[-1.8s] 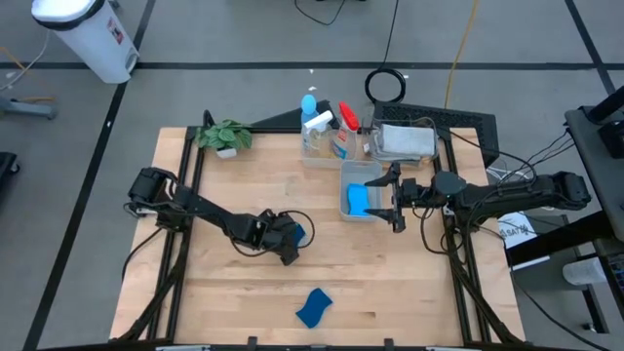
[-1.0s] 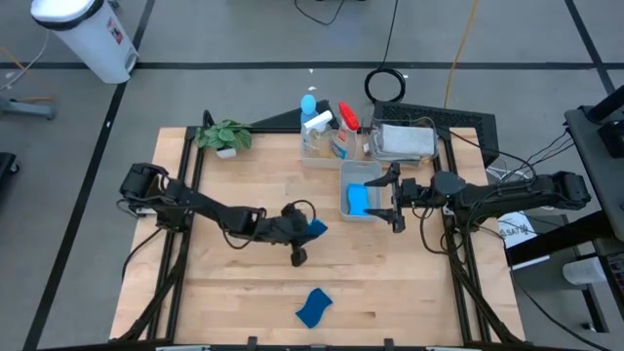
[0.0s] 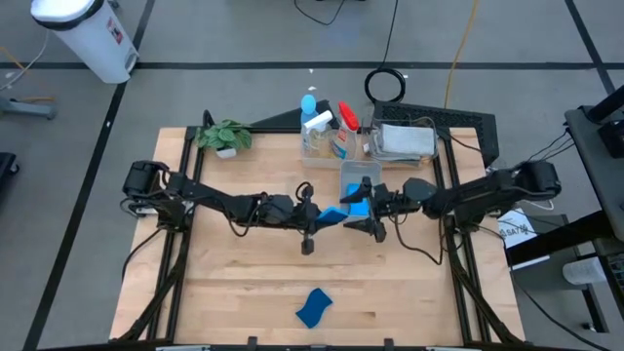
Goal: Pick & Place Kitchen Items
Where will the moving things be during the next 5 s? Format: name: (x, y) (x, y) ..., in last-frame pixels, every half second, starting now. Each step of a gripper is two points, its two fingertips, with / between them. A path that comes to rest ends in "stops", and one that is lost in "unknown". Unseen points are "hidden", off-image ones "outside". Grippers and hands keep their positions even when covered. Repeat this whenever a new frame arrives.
blue sponge: (331, 215) (331, 214) (332, 213) (333, 213) (338, 213) (349, 205) (362, 187) (360, 190) (358, 192) stops
robot's left gripper: (338, 221)/(338, 222) (339, 217)/(339, 218) (339, 216)/(339, 218) (338, 215)/(339, 219) (336, 215)/(337, 233) stops
robot's right gripper: (344, 221)/(339, 201) (338, 219)/(335, 202) (336, 213)/(335, 209) (336, 213)/(336, 213) (344, 210)/(344, 210) (354, 202)/(354, 202) (364, 185)/(364, 185) (364, 184)/(364, 184) (360, 191)/(360, 190) stops

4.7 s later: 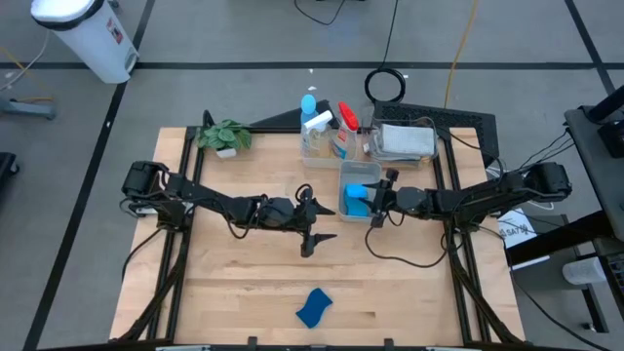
blue sponge: (314, 307) (314, 307) (314, 307) (314, 307) (313, 289) (312, 271) (311, 259) (312, 260) (315, 260) (316, 249) (322, 224)
robot's left gripper: (336, 213)/(337, 235) (336, 214)/(337, 235) (335, 214)/(336, 236) (315, 281)/(305, 297) (311, 304)/(310, 305) (311, 292)/(311, 292) (307, 245)/(307, 245) (303, 249)/(307, 263) (301, 251)/(307, 267) (305, 256)/(305, 257) (316, 214)/(317, 215)

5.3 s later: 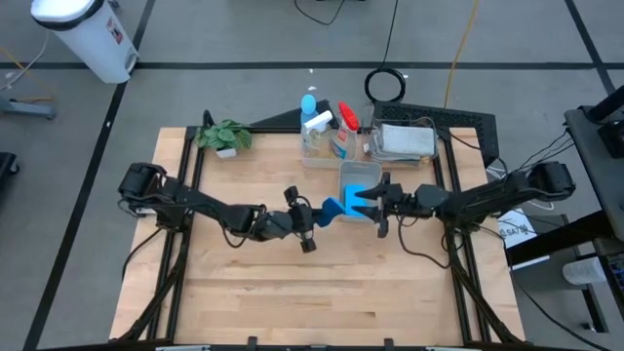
blue sponge: (329, 212) (329, 210) (331, 211) (335, 214) (350, 190) (358, 190) (356, 192) (355, 200) stops
robot's left gripper: (326, 211)/(327, 212) (327, 210)/(327, 210) (326, 208)/(327, 209) (325, 233)/(327, 243) (323, 238)/(323, 257) (324, 232)/(325, 253) (324, 232)/(324, 253) (325, 231)/(324, 253) (284, 202)/(279, 225) (240, 181)/(240, 204) (240, 178)/(247, 195)
robot's right gripper: (353, 204)/(354, 194) (337, 214)/(339, 196) (331, 207)/(332, 202) (334, 205)/(334, 204) (353, 184)/(353, 184) (354, 191)/(354, 191) (353, 198)/(355, 187) (361, 190)/(365, 173) (378, 182)/(382, 165) (403, 182)/(406, 164) (416, 181)/(418, 164)

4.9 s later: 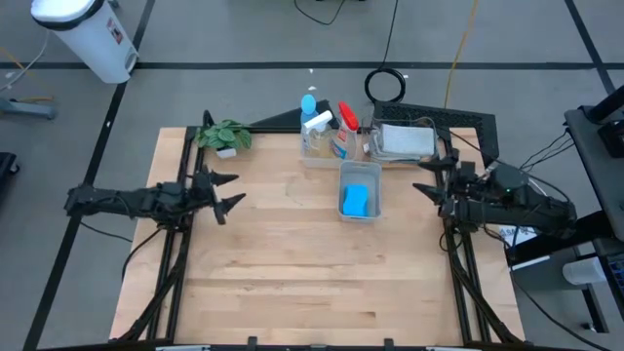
robot's left gripper: (240, 177)/(247, 194) (243, 183)/(248, 202) (246, 190)/(247, 211) stops
robot's right gripper: (414, 181)/(416, 164) (417, 182)/(419, 165) (404, 203)/(401, 185) (393, 207)/(392, 189) (389, 212)/(389, 195) stops

